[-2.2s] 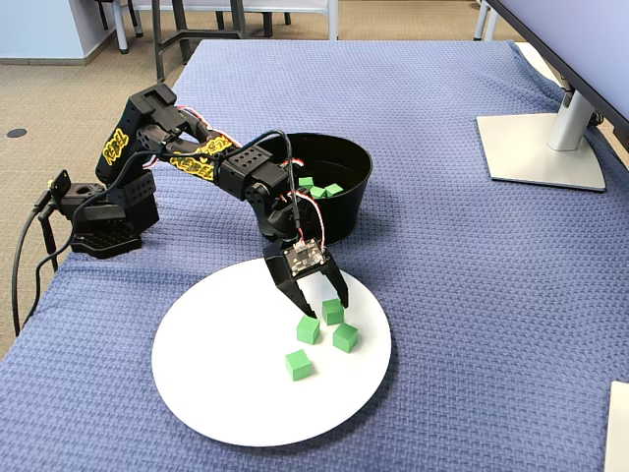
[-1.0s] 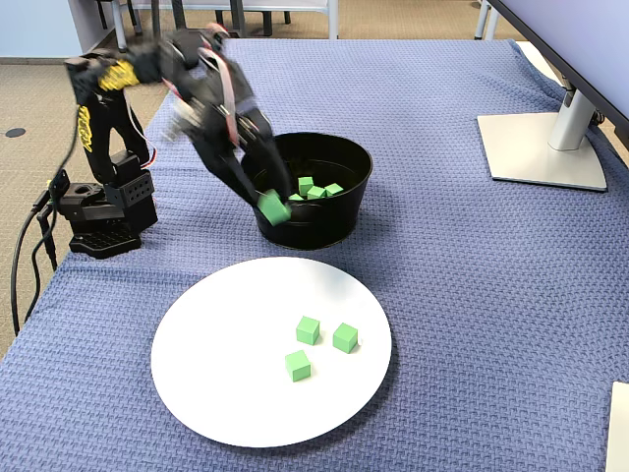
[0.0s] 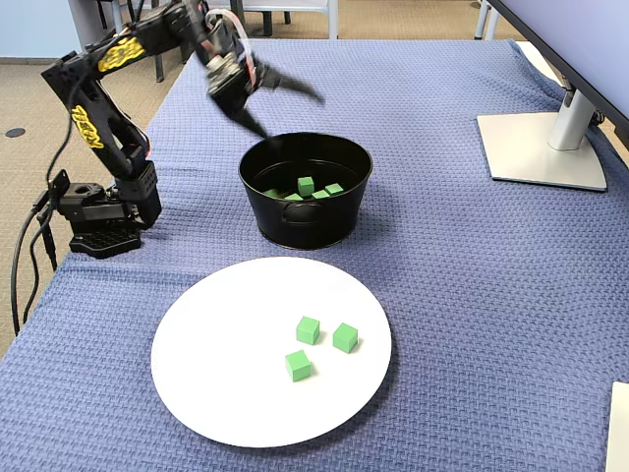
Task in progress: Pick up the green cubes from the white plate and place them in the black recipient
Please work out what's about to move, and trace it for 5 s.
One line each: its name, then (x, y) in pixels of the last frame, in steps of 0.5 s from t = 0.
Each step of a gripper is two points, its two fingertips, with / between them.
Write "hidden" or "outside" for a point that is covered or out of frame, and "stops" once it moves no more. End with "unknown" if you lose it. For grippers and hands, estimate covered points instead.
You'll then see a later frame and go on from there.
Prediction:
green cube: (308, 330) (308, 330) (308, 330) (308, 330) (308, 330) (308, 330) (308, 330) (308, 330) (305, 335) (295, 303) (314, 190)
gripper: (286, 145)/(320, 118) (234, 270)/(235, 270) (263, 307)/(282, 296) (290, 303)/(310, 287) (305, 312)/(324, 295) (303, 327)/(322, 311) (302, 342)/(320, 325) (307, 351)/(324, 334) (307, 349)/(309, 346) (297, 319)/(300, 316) (322, 193)/(324, 190)

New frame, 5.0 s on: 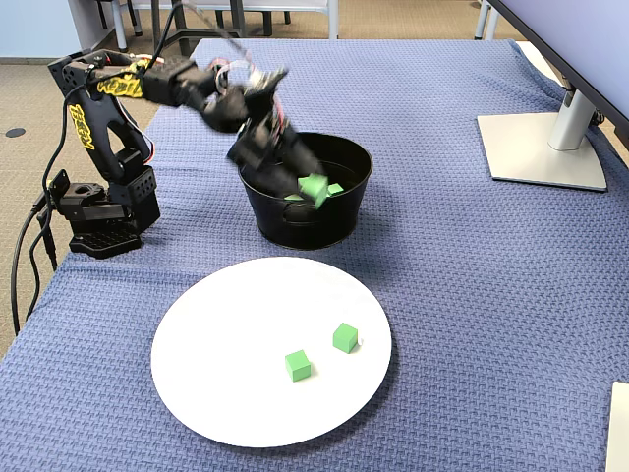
green cube: (314, 190) (299, 193) (284, 195) (271, 198) hidden hidden (271, 198) stops
green cube: (345, 337) (345, 337) (345, 337) (345, 337) (345, 337) (345, 337) (345, 337) (344, 338) (342, 340) (339, 330) (326, 272)
gripper: (322, 193)/(324, 190) (331, 114)/(331, 112) (326, 135)/(332, 111) (324, 225)/(343, 204) (309, 315)/(334, 297) (333, 327)/(355, 307) (347, 327)/(366, 307) (345, 349)/(363, 329) (347, 358)/(365, 339) (347, 356)/(349, 353) (335, 317)/(338, 314)

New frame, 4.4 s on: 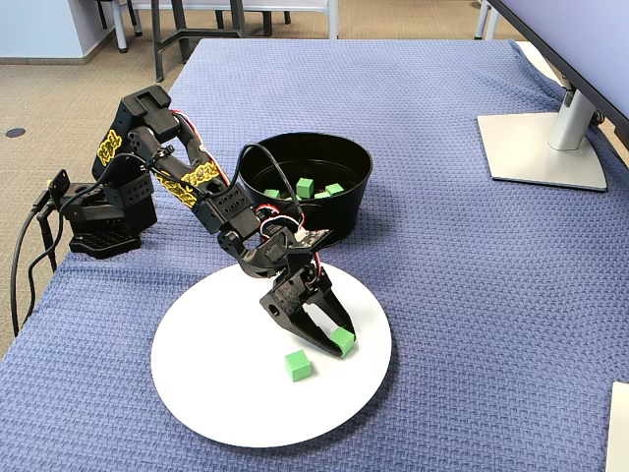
green cube: (341, 341) (329, 283) (316, 225) (314, 158) (299, 194) stops
gripper: (347, 356)/(350, 353) (338, 337)/(342, 334) (321, 231)/(323, 228) (324, 143)/(325, 140) (331, 166)/(342, 143) (283, 304)/(314, 281) (256, 365)/(301, 338) (278, 370)/(315, 345) (285, 373)/(320, 347) (284, 381)/(316, 357) (290, 387)/(320, 364)

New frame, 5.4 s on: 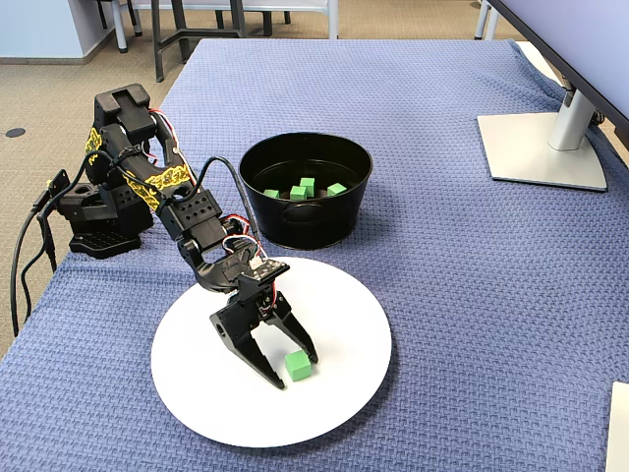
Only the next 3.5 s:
green cube: (298, 366) (290, 372) (286, 293) (282, 214) (280, 167) hidden hidden hidden
gripper: (288, 393)/(308, 377) (287, 391)/(293, 387) (280, 382)/(284, 379) (277, 255)/(281, 252) (285, 135)/(288, 132) (295, 155)/(312, 145) (244, 159)/(256, 151) (222, 193)/(230, 188)

